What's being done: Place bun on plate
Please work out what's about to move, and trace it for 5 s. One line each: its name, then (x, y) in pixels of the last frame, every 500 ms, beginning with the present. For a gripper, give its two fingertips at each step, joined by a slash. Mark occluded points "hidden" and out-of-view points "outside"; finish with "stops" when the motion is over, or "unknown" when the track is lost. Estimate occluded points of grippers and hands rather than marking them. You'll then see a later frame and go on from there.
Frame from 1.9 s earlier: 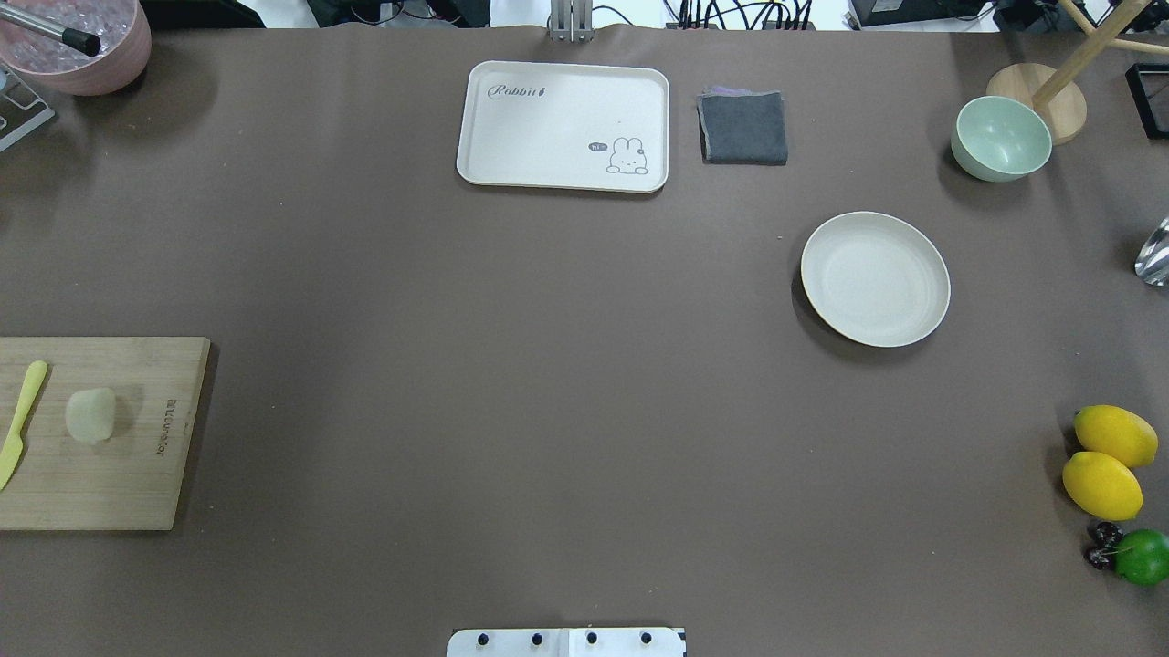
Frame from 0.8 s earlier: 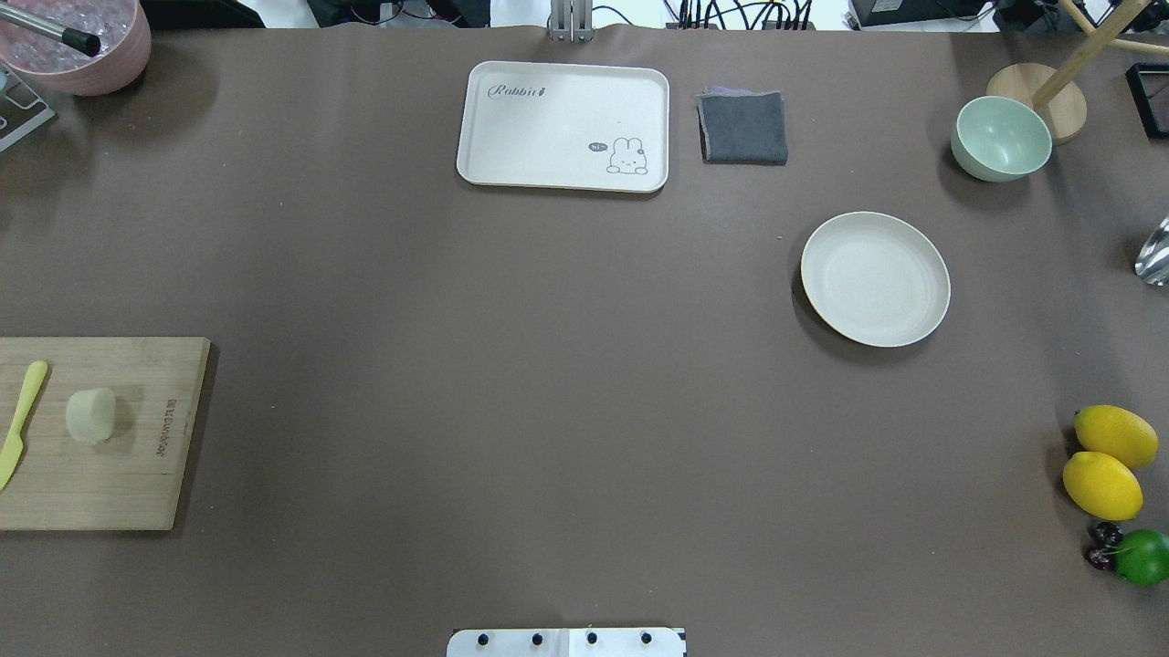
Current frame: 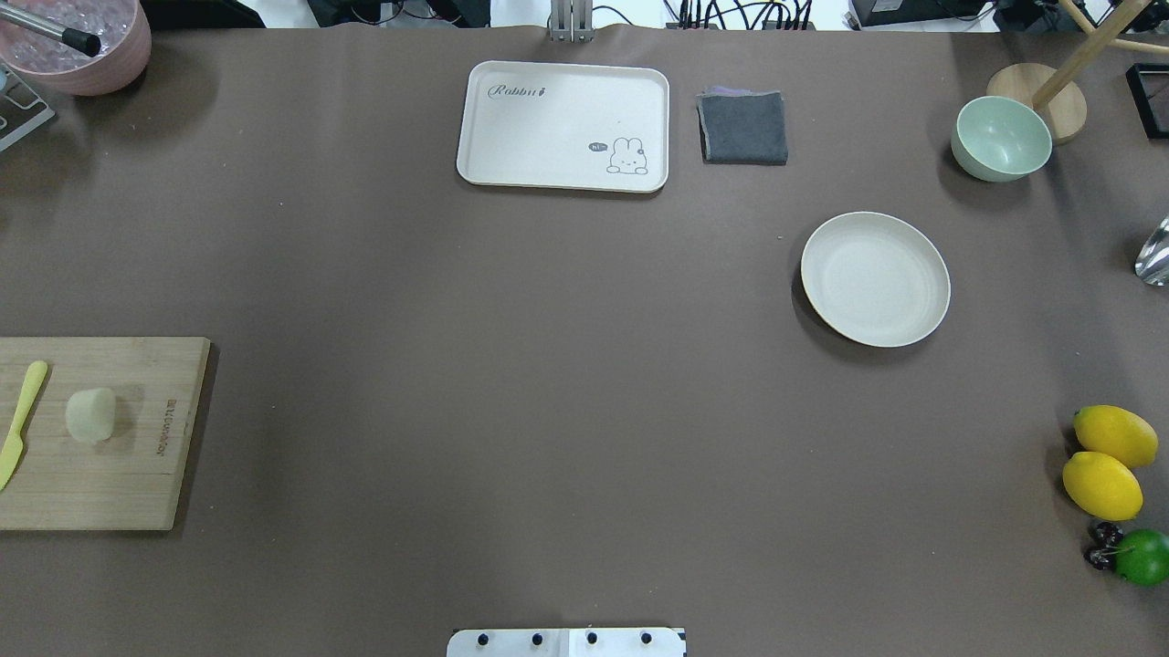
round white plate: (875, 279) (875, 279) (875, 279) (875, 279) (850, 275) (787, 268) (645, 281) (537, 353) (505, 378) stops
robot's left gripper: outside outside outside outside outside outside outside outside outside outside outside/(54, 333)
robot's right gripper: outside (1124, 249)/outside (970, 264)/(1028, 276) (920, 294)/(964, 305) (922, 302)/(927, 303) (863, 280)/(866, 281) (711, 308)/(714, 309) (602, 387)/(605, 389) (567, 391)/(581, 399) (602, 305)/(662, 336) (748, 223)/(822, 246)

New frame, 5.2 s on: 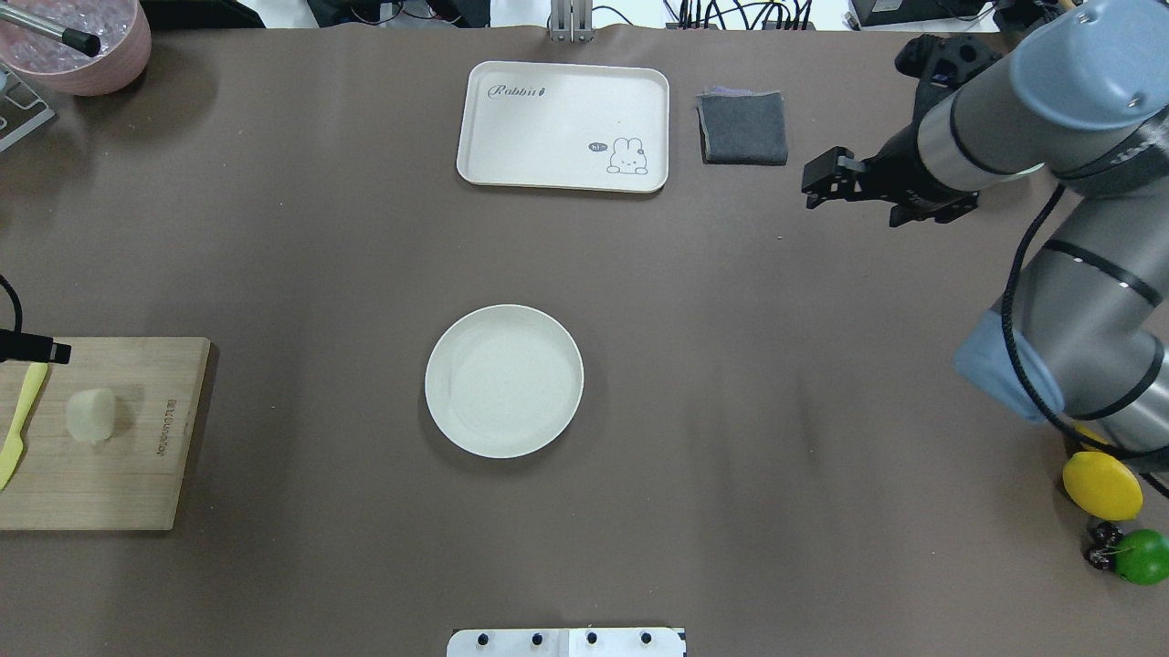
pale steamed bun: (91, 414) (91, 414) (91, 414) (150, 389) (244, 350) (411, 339) (486, 360) (490, 372) stops
robot's left gripper: (2, 349)/(67, 355) (49, 385)/(113, 388) (65, 404)/(120, 409) (120, 396)/(130, 397) (253, 341)/(259, 341) (436, 327)/(441, 327) (501, 354)/(511, 352) (484, 360)/(536, 351) (485, 348)/(547, 337) (376, 296)/(448, 290) (103, 192)/(178, 206)
robot's right gripper: (810, 202)/(885, 219) (938, 186)/(1014, 191) (949, 186)/(1026, 190) (959, 181)/(1036, 186) (1034, 192)/(1114, 191) (1167, 232)/outside outside outside outside outside outside

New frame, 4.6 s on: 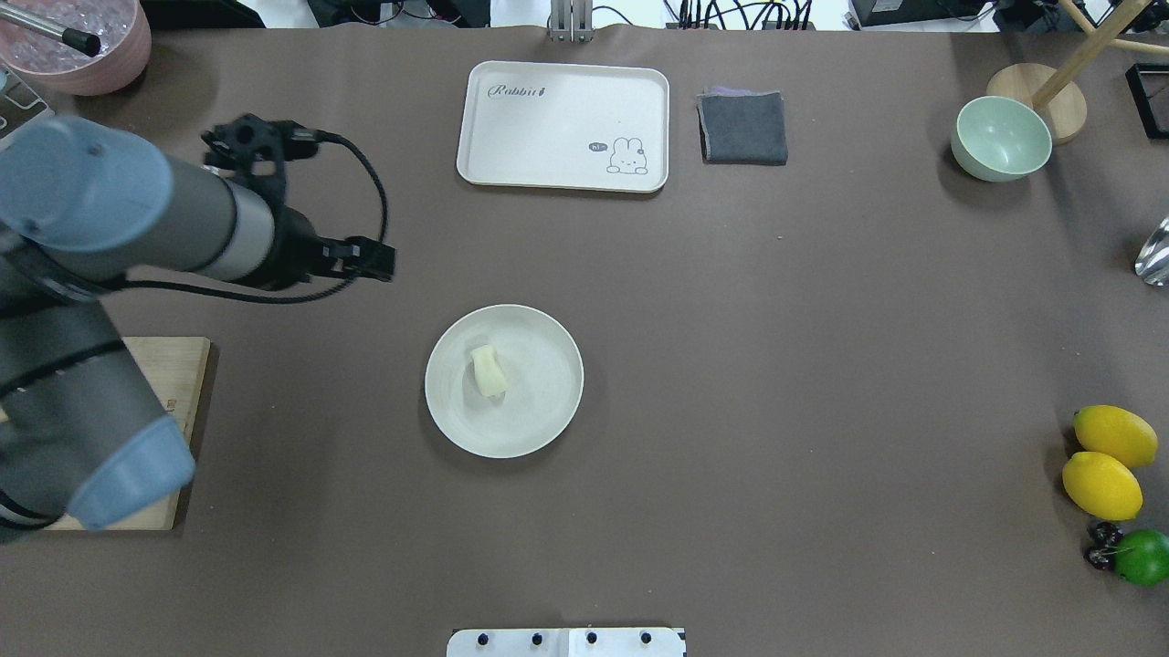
robot's left gripper: (314, 272)/(388, 272) (11, 159)/(87, 180) outside outside outside outside outside outside outside stops

